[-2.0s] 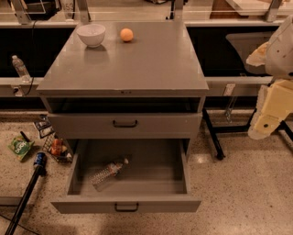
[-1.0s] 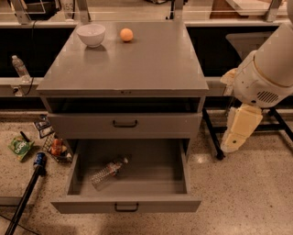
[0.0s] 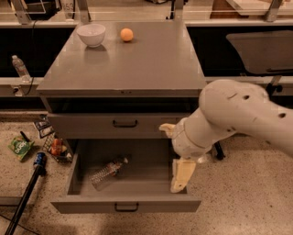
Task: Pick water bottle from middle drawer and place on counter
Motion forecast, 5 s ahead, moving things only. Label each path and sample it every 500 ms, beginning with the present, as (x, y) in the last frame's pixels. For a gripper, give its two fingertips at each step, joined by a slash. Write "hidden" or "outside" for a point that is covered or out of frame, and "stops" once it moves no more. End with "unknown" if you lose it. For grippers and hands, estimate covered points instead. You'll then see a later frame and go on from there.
robot gripper with yellow fingers: (160, 128)/(175, 191) (131, 139)/(149, 195) (122, 140)/(140, 194) (121, 140)/(139, 191) (125, 142)/(137, 187) (118, 142)/(131, 183) (117, 142)/(130, 182) (113, 143)/(126, 182) (109, 145)/(122, 182) (106, 146)/(119, 182) (103, 148)/(116, 183)

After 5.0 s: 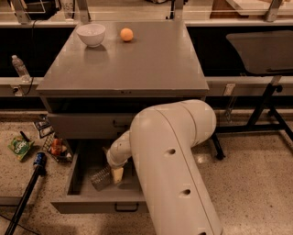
clear plastic water bottle: (108, 172) (108, 171) (112, 171) (120, 171) (127, 168) (131, 169) (130, 179) (125, 179) (118, 177) (120, 169) (127, 153)
robot gripper with yellow fingers: (103, 148)/(116, 183) (105, 155)/(114, 179) (111, 160)/(116, 178) (121, 161)/(123, 178) (128, 159)/(128, 176) (132, 160)/(130, 179) (131, 170)/(130, 190) (126, 169)/(126, 190) (118, 166)/(119, 188) (121, 158)/(121, 180) (128, 143)/(126, 164)

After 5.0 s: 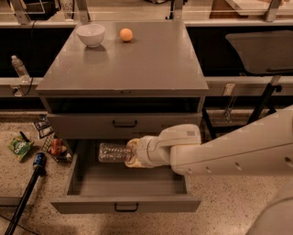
clear plastic water bottle: (127, 153) (132, 137) (137, 122) (141, 114) (147, 98) (149, 81) (144, 61) (144, 53) (144, 46) (143, 45) (144, 52)
robot gripper with yellow fingers: (128, 143)/(126, 164) (135, 127)/(132, 148) (141, 112)/(137, 133) (146, 104)/(141, 125) (152, 89)/(147, 110) (155, 71)/(150, 93) (148, 48)/(147, 73) (146, 40)/(147, 64) (144, 34)/(146, 56) (143, 33)/(144, 55) (144, 39)/(147, 63)

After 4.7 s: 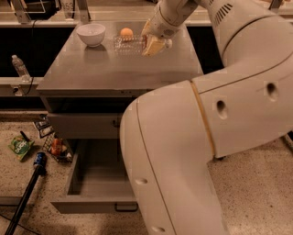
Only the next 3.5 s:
clear plastic water bottle: (143, 45) (145, 56) (143, 60) (138, 60) (137, 60) (139, 61) (144, 68) (148, 73)
robot gripper with yellow fingers: (142, 33)/(144, 55) (145, 42)/(149, 67) (149, 40)/(155, 75) (151, 35)/(158, 80) (154, 33)/(160, 78) (154, 25)/(157, 73) (135, 11)/(133, 61) (121, 1)/(115, 53)

